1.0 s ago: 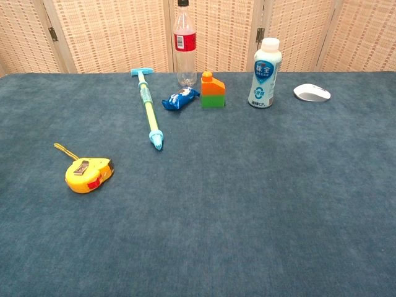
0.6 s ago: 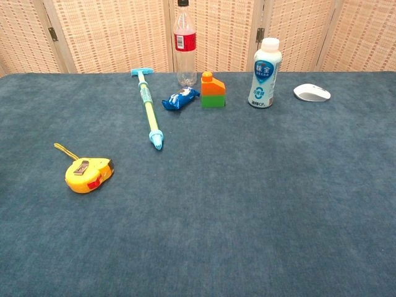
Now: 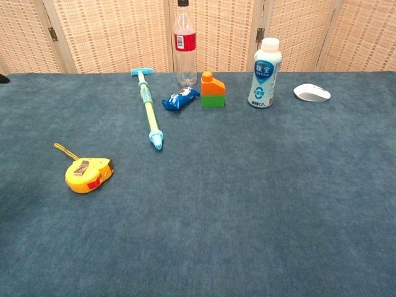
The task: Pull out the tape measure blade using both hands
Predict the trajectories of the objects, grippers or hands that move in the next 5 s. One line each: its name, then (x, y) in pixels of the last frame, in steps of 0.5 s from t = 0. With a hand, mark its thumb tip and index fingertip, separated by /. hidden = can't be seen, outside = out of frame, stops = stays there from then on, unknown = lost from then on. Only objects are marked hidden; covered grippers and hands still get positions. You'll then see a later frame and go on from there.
yellow tape measure: (88, 174) (88, 174) (88, 174) (90, 173) (92, 170) (92, 170) (95, 170) (98, 158) (112, 123) (150, 104) (174, 114)
left robot hand: (0, 145)/(9, 81) (57, 179)/(93, 121) (77, 186)/(110, 135) (75, 187)/(106, 141) (72, 183)/(102, 144) (73, 183)/(101, 153) (78, 183)/(102, 156) (80, 173)/(104, 144) (93, 141)/(116, 107) (131, 124)/(153, 86) (156, 132)/(177, 95)
right robot hand: outside outside outside outside outside outside outside outside (349, 95)/(320, 67) (275, 93)/(256, 75) (230, 104)/(216, 89)

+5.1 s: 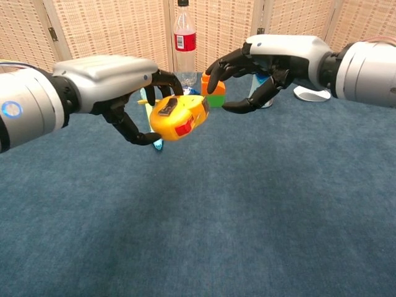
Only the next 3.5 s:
yellow tape measure: (178, 117) (180, 118) (177, 121) (173, 123) (173, 124) (165, 126) (155, 125) (173, 114)
left robot hand: (160, 135)/(181, 98) (162, 137)/(183, 99) (159, 140)/(180, 101) (155, 140)/(175, 103) (154, 142)/(173, 105) (146, 144)/(163, 109) (122, 148)/(139, 114) (106, 150)/(121, 118)
right robot hand: (223, 106)/(210, 92) (217, 115)/(207, 101) (209, 118)/(204, 106) (210, 117)/(210, 108) (206, 116)/(209, 109) (217, 114)/(220, 107) (255, 101)/(257, 93) (327, 66)/(325, 57)

